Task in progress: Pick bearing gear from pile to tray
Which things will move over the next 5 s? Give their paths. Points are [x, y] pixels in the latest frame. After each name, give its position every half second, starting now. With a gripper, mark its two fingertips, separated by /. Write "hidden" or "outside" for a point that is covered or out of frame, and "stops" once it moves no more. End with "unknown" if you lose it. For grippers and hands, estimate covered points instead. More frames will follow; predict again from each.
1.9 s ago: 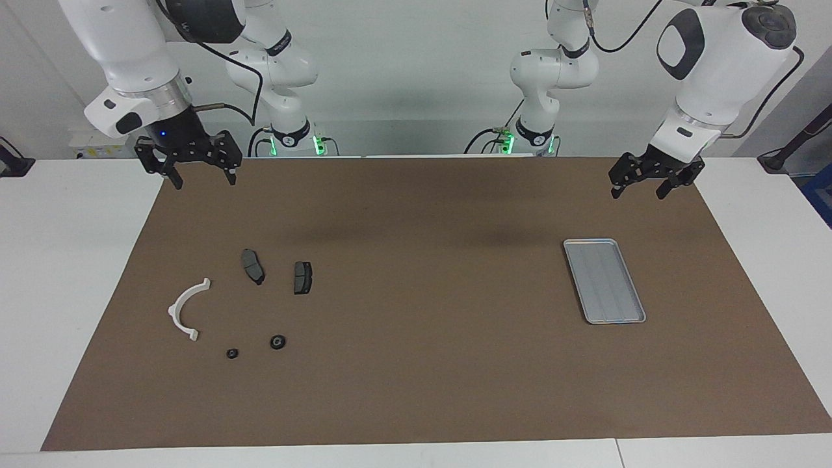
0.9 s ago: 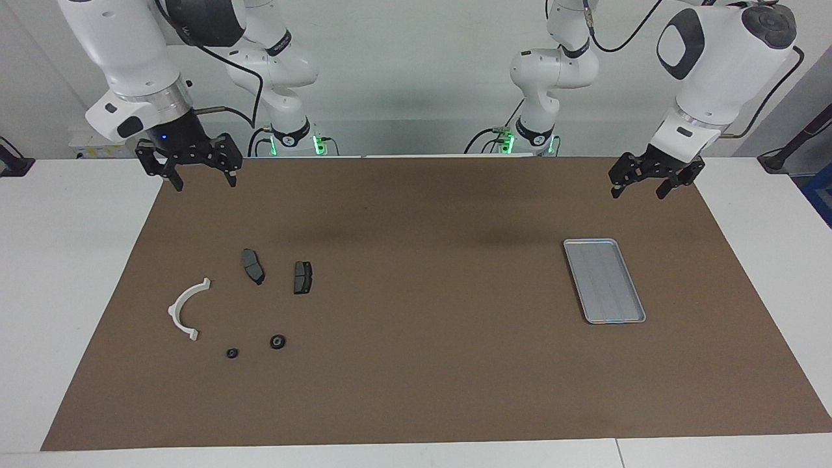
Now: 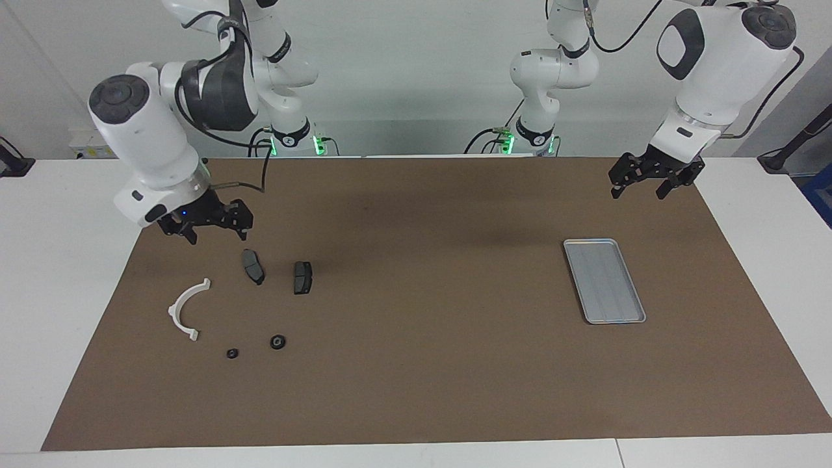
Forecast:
larger black bearing gear: [277, 342] [277, 342] [277, 342] [277, 342] [277, 342] [277, 342] [277, 342] [275, 343] [278, 335] [316, 323] [399, 297]
robot's right gripper: [197, 241]/[242, 237] [221, 294]/[264, 292] [234, 327]/[276, 326] [253, 348]/[293, 348] [259, 349]/[295, 350] [260, 347]/[295, 348] [263, 340]/[293, 341] [268, 340]/[284, 341] [271, 333]/[286, 334] [299, 321]/[314, 322] [399, 292]/[413, 297]

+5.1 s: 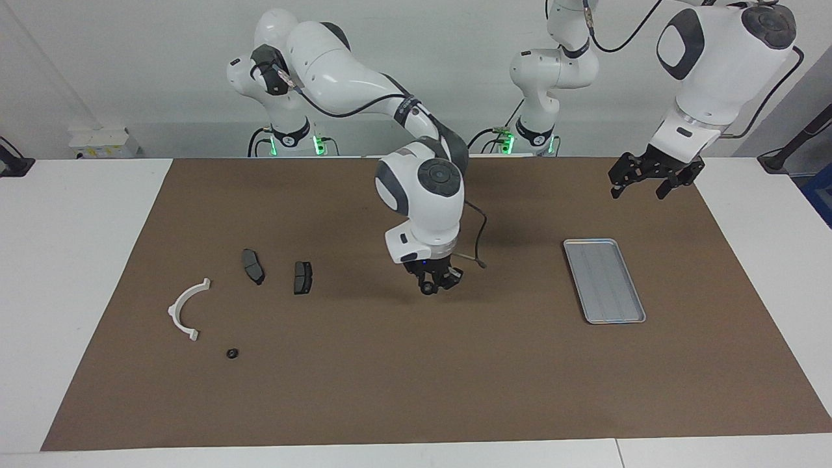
larger black bearing gear: [428, 287] [462, 280] [469, 281] [468, 283] [467, 283] [467, 283] [467, 283] [467, 283] [467, 283] [466, 285] [476, 282]
robot's left gripper: [618, 195]/[660, 195] [618, 195]/[660, 195] [618, 195]/[660, 195] [618, 195]/[660, 195] [617, 195]/[658, 195] [600, 205]/[633, 192] [529, 247]/[556, 229] [470, 294]/[496, 275] [457, 292]/[481, 275] [460, 291]/[477, 279] [467, 289]/[476, 282]
robot's right gripper: [421, 285]/[434, 291] [459, 276]/[470, 283] [465, 279]/[476, 287] [465, 281]/[475, 288] [440, 277]/[470, 294] [335, 293]/[379, 299] [238, 321]/[283, 321] [207, 342]/[249, 341] [211, 355]/[250, 354] stops

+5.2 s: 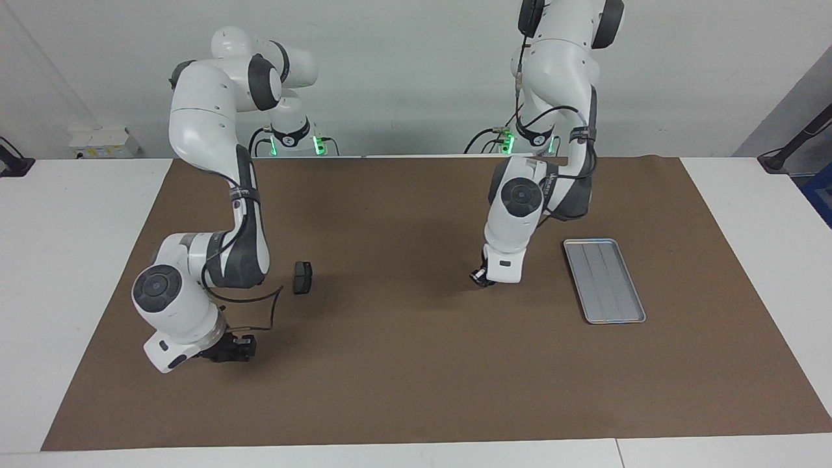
larger black bearing gear: [481, 281] [560, 255] [600, 251] [599, 257] stops
smaller black bearing gear: [233, 352] [233, 352] [233, 352] [246, 342] [321, 314] [400, 294] [464, 279] stops
robot's left gripper: [486, 285]/[496, 277] [561, 251]/[571, 247] [605, 255]/[616, 252] [597, 259]/[608, 259] [597, 263]/[609, 262] [593, 262]/[605, 262] [593, 263]/[604, 262] [590, 263]/[602, 262] [584, 262]/[614, 258] [592, 263]/[623, 256] [545, 274]/[572, 259]
robot's right gripper: [217, 358]/[246, 358] [221, 359]/[242, 358] [227, 359]/[237, 359] [241, 343]/[251, 342] [311, 314]/[321, 316] [418, 281]/[427, 285] [459, 277]/[467, 281] [463, 283]/[470, 288] [464, 285]/[470, 289] [442, 279]/[468, 296] [316, 262]/[362, 268]

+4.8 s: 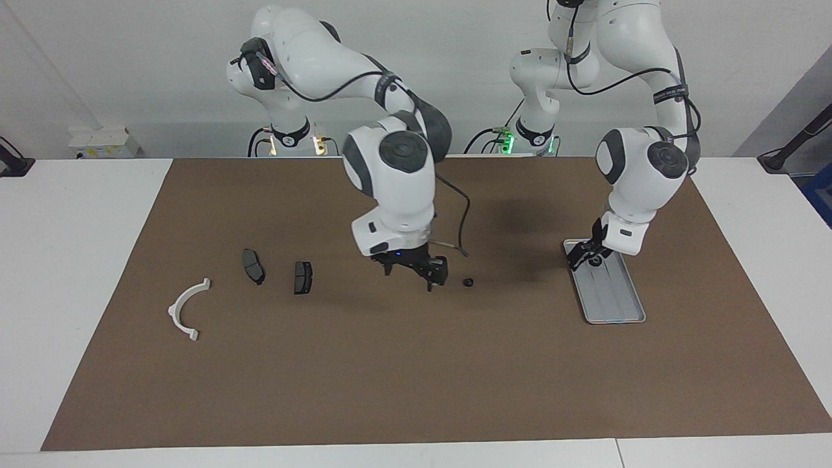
smaller black bearing gear: [468, 282] [468, 282] [468, 282] [466, 284] [472, 285] [513, 284] [603, 280] [605, 285] stops
robot's left gripper: [575, 269]/[603, 257] [496, 288]/[522, 269] [468, 295]/[492, 278] [462, 293]/[481, 280] [468, 289]/[474, 284] [519, 288]/[525, 283] [603, 283]/[611, 279] [606, 289]/[613, 286] stops
robot's right gripper: [392, 273]/[430, 288] [218, 251]/[270, 248] [187, 206]/[238, 206] [176, 188]/[225, 189] [180, 179]/[227, 179] [182, 176]/[229, 177] stops

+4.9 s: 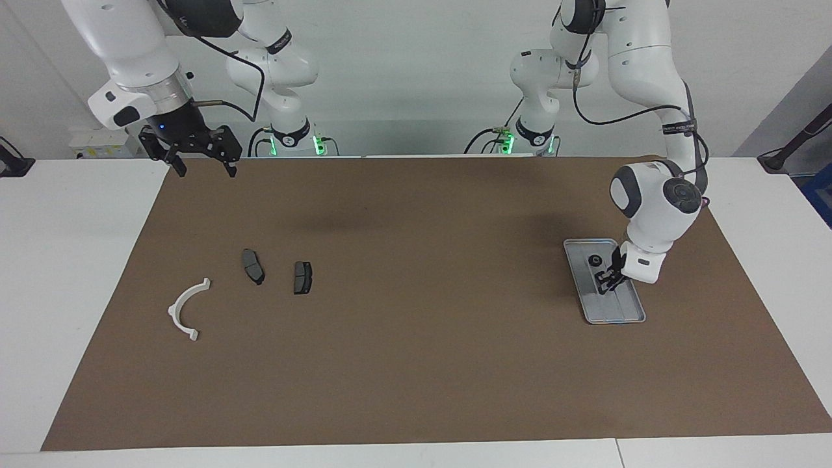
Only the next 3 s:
robot's left gripper: [604, 292]/[611, 289] [600, 294]/[619, 286] [612, 262]/[641, 250] [627, 198]/[659, 186] [632, 185]/[665, 174] [635, 183]/[671, 177] [636, 184]/[673, 178]

